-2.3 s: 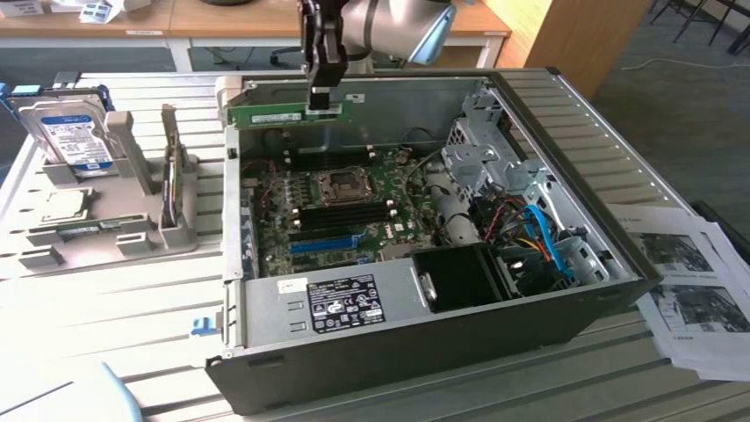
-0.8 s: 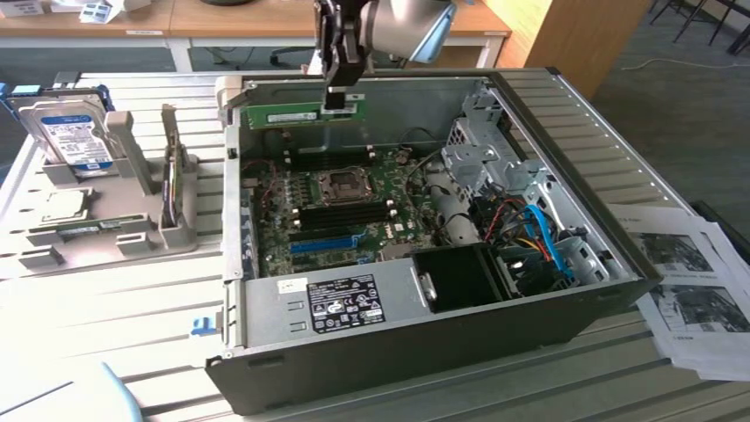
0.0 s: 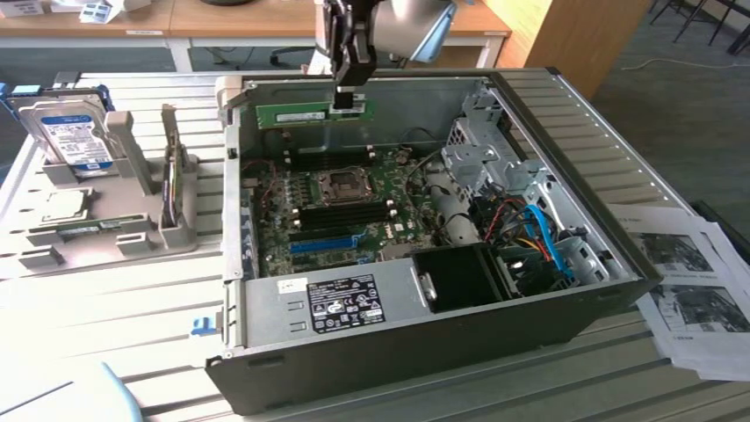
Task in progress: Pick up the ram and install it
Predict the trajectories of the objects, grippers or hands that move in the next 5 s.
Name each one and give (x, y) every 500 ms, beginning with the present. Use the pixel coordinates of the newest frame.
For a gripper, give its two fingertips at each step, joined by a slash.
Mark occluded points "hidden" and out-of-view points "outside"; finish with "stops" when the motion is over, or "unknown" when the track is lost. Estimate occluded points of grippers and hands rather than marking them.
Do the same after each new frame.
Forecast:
green RAM stick: (315, 114) (320, 114) (324, 114) (328, 114) stops
black robot gripper: (343, 109)/(343, 105) (347, 109)/(347, 105) (351, 109)/(351, 105) (355, 109)/(355, 105) stops

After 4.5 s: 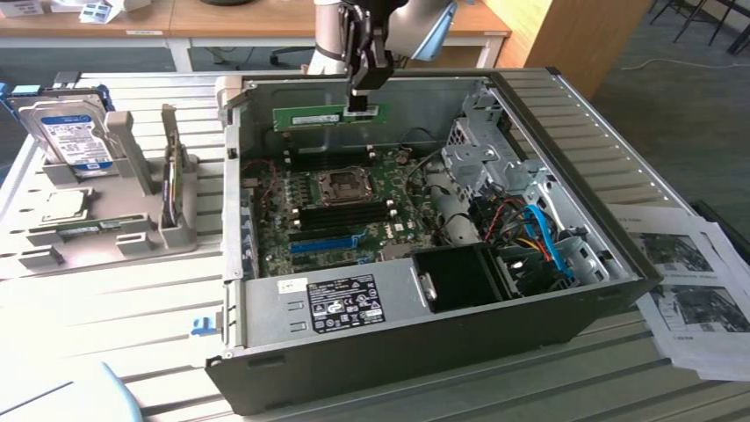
green RAM stick: (330, 117) (332, 117) (334, 117) (334, 118) (334, 119) (334, 120) (334, 123) (333, 126) (333, 129) stops
black robot gripper: (359, 113)/(359, 109) (360, 112)/(360, 108) (362, 111)/(362, 108) (362, 112)/(362, 109) (362, 113)/(362, 110) (362, 115)/(362, 111) (362, 117)/(362, 114) (361, 120)/(361, 117) (361, 123)/(361, 120) stops

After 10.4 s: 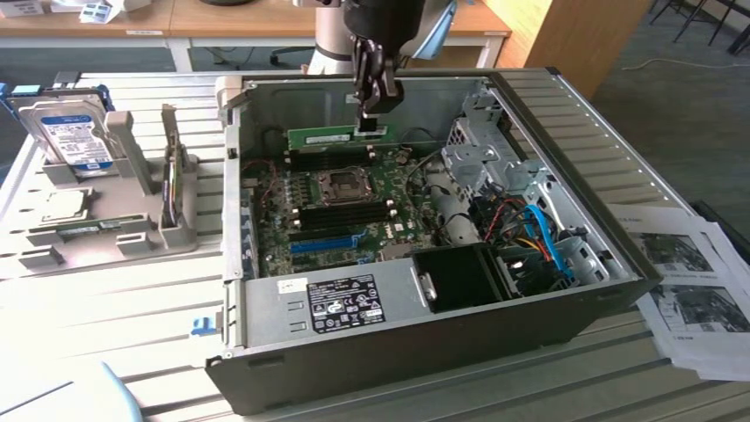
green RAM stick: (342, 137) (342, 140) (341, 143) (341, 147) (341, 150) (341, 153) (341, 157) (341, 159) (341, 161) stops
black robot gripper: (369, 131)/(369, 128) (369, 134)/(369, 131) (368, 137)/(368, 134) (367, 141)/(367, 137) (367, 144)/(367, 141) (366, 147)/(366, 144) (366, 151)/(366, 147) (366, 154)/(366, 150) (365, 157)/(365, 153) stops

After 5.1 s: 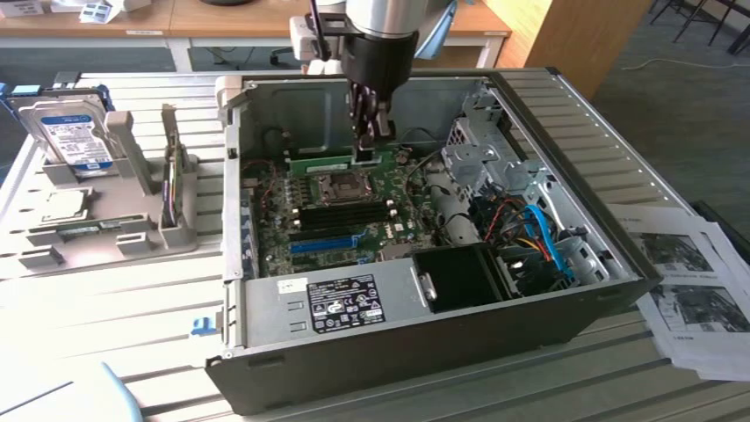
green RAM stick: (341, 166) (341, 168) (341, 171) (341, 173) (341, 175) (341, 177) (341, 179) (341, 182) stops
black robot gripper: (364, 162)/(364, 158) (363, 164)/(363, 160) (363, 166)/(363, 163) (363, 169)/(363, 165) (363, 171)/(363, 167) (363, 172)/(363, 169) (362, 174)/(362, 171) (362, 177)/(362, 173) stops

